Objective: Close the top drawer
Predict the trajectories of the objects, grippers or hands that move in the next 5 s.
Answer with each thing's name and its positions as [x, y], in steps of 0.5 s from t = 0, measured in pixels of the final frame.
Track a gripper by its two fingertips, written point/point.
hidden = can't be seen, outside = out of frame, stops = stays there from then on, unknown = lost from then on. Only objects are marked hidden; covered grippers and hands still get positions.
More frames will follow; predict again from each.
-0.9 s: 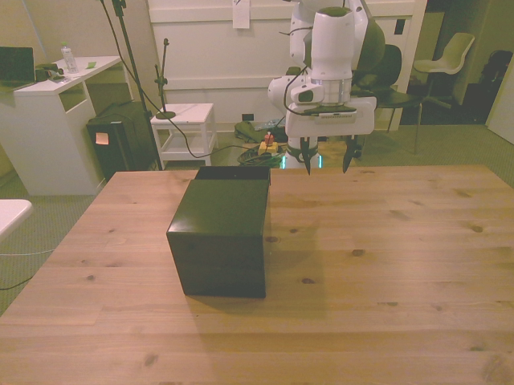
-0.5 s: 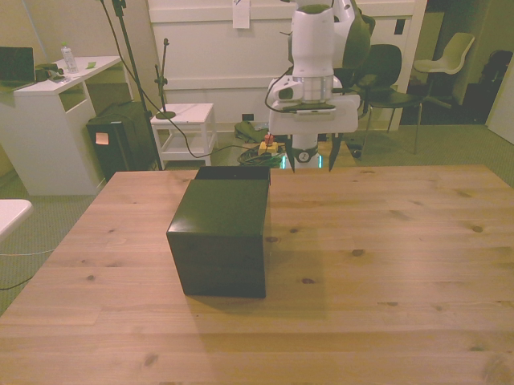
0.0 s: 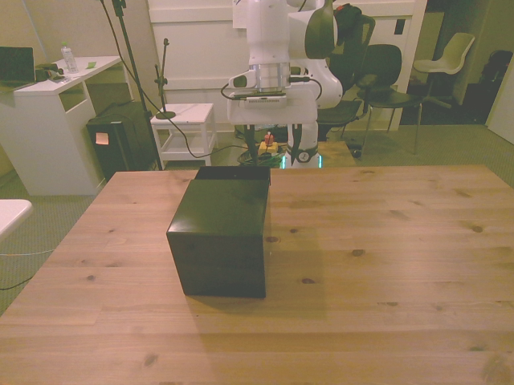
black top drawer: [230, 192] [230, 192] [230, 192] [230, 192] [230, 192] [230, 195] [228, 199] [226, 203] [224, 207] [223, 209] hidden
gripper: [265, 160]/[298, 160] [259, 171]/[293, 172] [263, 175]/[291, 176] [269, 175]/[281, 175] [265, 173]/[266, 173] [257, 172]/[257, 172] [248, 174]/[248, 174] [245, 176]/[245, 176] [240, 178]/[240, 178] [237, 178]/[237, 178] [234, 179]/[234, 179]

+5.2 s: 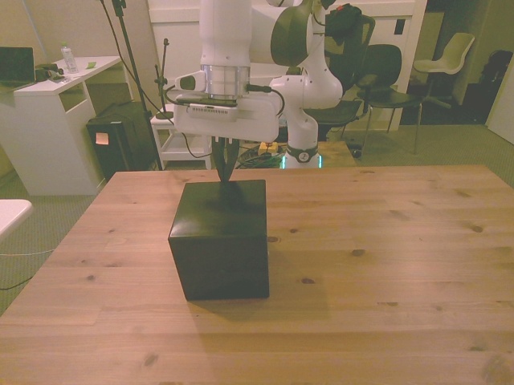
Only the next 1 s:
gripper: [234, 179]/[234, 179] [238, 179]/[238, 179] [263, 179]/[263, 179]

